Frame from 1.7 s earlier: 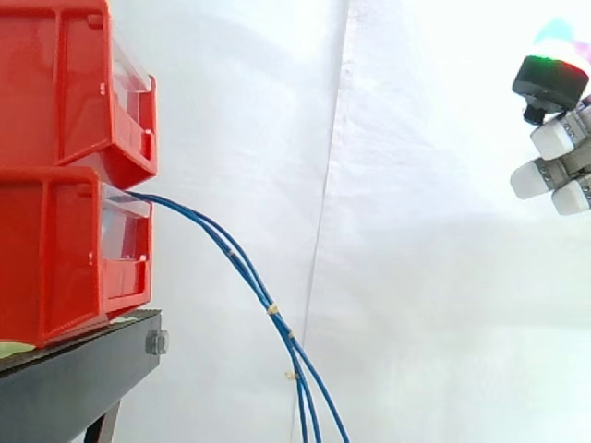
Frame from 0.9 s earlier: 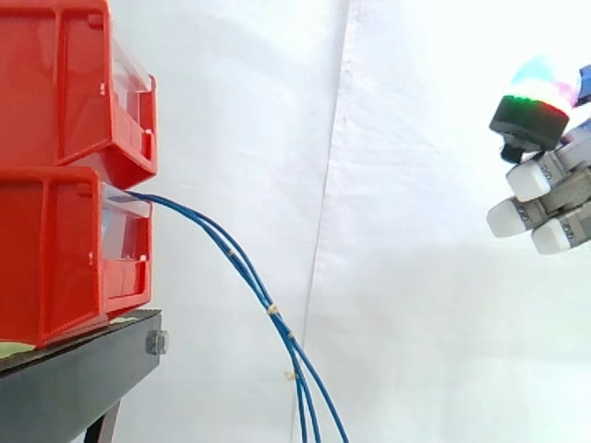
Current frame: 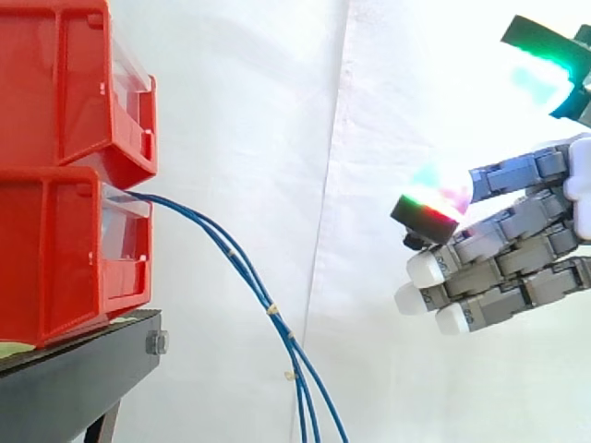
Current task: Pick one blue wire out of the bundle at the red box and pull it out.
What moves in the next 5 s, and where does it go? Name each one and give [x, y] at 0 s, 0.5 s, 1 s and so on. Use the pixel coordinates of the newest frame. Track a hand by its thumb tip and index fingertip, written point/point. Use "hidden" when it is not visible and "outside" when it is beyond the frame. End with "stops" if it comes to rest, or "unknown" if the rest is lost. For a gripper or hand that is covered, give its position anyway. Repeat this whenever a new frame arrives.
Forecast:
blue wire: [266, 292] [266, 292] [266, 292] [266, 292] [271, 291] [275, 291] [281, 292] [286, 291] [292, 289] [298, 287] [299, 287]
blue wire: [258, 289] [258, 289] [258, 289] [258, 289] [264, 288] [267, 289] [274, 288] [279, 286] [285, 285] [291, 283] [292, 283]
blue wire: [253, 286] [253, 286] [253, 286] [253, 286] [259, 285] [262, 284] [267, 282] [273, 280] [277, 277] stops
five-fingered robot hand: [522, 79]/[434, 187] [475, 174]/[396, 271] [428, 269]/[358, 355] [349, 288]/[274, 376] [325, 284]/[251, 371] [321, 278]/[252, 361] [307, 290]/[254, 344] [299, 296]/[258, 334] [300, 277]/[258, 325] [300, 259]/[257, 317] [298, 255]/[257, 314]

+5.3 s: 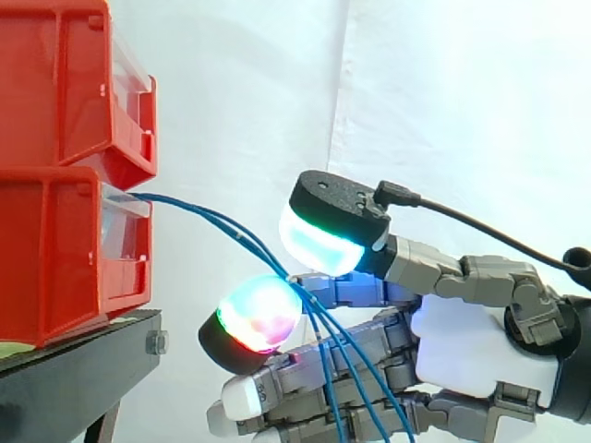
blue wire: [298, 286] [299, 287] [322, 266] [359, 233] [379, 216] [383, 210] [381, 210] [377, 210] [373, 214] [368, 218] [377, 217]
blue wire: [291, 282] [294, 283] [320, 266] [357, 234] [371, 214] [379, 210] [376, 209] [374, 211] [369, 216] stops
blue wire: [278, 272] [282, 275] [304, 255] [344, 228] [361, 211] [366, 210] [365, 209] [364, 210] [361, 212] stops
five-fingered robot hand: [301, 241]/[257, 313] [297, 261]/[260, 311] [298, 232]/[264, 277] [334, 202]/[302, 245] [358, 209]/[314, 226] [351, 150]/[316, 222] [346, 145]/[317, 223] [345, 181]/[318, 225] [352, 201]/[320, 229] [359, 221]/[322, 233] [357, 204]/[323, 232]

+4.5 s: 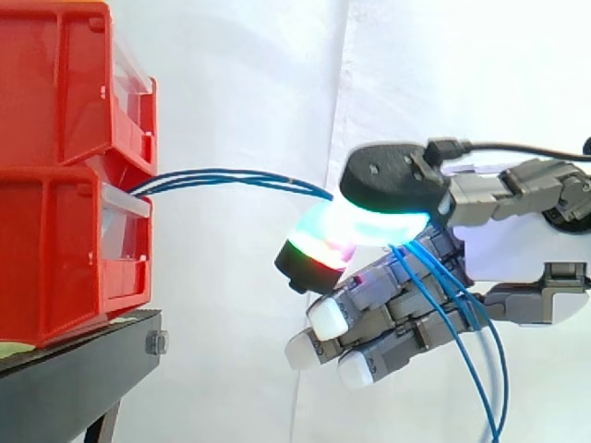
blue wire: [368, 218] [377, 217] [385, 217] [375, 220] [367, 223] [367, 225] [366, 227] [368, 229] [371, 228] [370, 219] [368, 207]
blue wire: [364, 221] [367, 218] [370, 214] [363, 218] [359, 221] [360, 223] [359, 226] [358, 225] [359, 222] [358, 212] [350, 200]
blue wire: [357, 214] [359, 213] [360, 212] [354, 215] [350, 217] [350, 219] [349, 222] [349, 223] [350, 224] [348, 246] [337, 276]
five-fingered robot hand: [359, 221]/[322, 233] [357, 204]/[323, 232] [355, 187]/[324, 232] [345, 182]/[321, 236] [340, 171]/[319, 240] [344, 176]/[318, 240] [349, 196]/[318, 241] [351, 189]/[316, 240] [349, 177]/[316, 237] [348, 184]/[318, 230] [346, 162]/[318, 223]

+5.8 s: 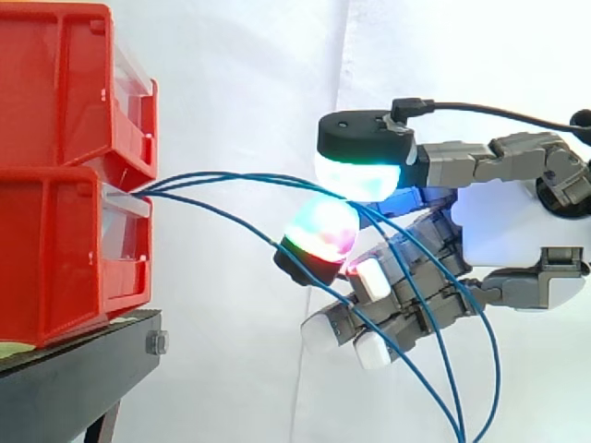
blue wire: [368, 209] [358, 212] [345, 213] [351, 197] [356, 180] [363, 171] [365, 164] [359, 162] [355, 171] [354, 187] [353, 202]
blue wire: [347, 200] [328, 232] [304, 270] [309, 273] [315, 273] [324, 272] [323, 272] [311, 277] [303, 280] [294, 283] [285, 286]
blue wire: [326, 288] [312, 289] [294, 287] [299, 284] [304, 284] [313, 283] [313, 282] [300, 283] [291, 284] [283, 287] [275, 289]
five-fingered robot hand: [339, 178]/[320, 227] [347, 179]/[323, 228] [356, 180]/[326, 229] [358, 135]/[330, 213] [363, 126]/[335, 198] [365, 129]/[337, 188] [366, 132]/[338, 181] [367, 138]/[340, 183] [370, 154]/[342, 195] [371, 177]/[344, 211] [372, 200]/[346, 227]

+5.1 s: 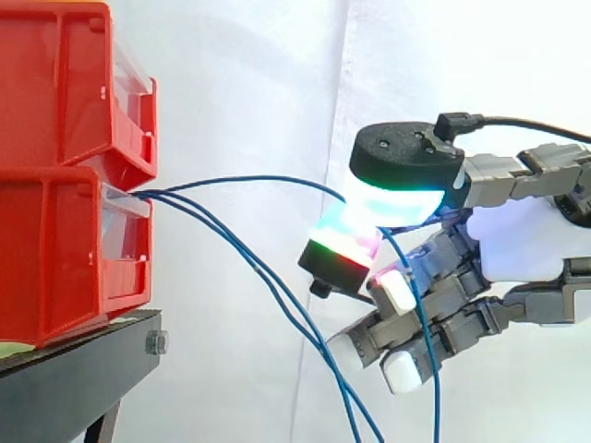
blue wire: [353, 205] [355, 217] [356, 229] [358, 241] stops
blue wire: [284, 287] [286, 291] [288, 294] stops
five-fingered robot hand: [372, 205]/[346, 231] [377, 220]/[352, 245] [382, 234]/[358, 260] [387, 249]/[364, 274] stops

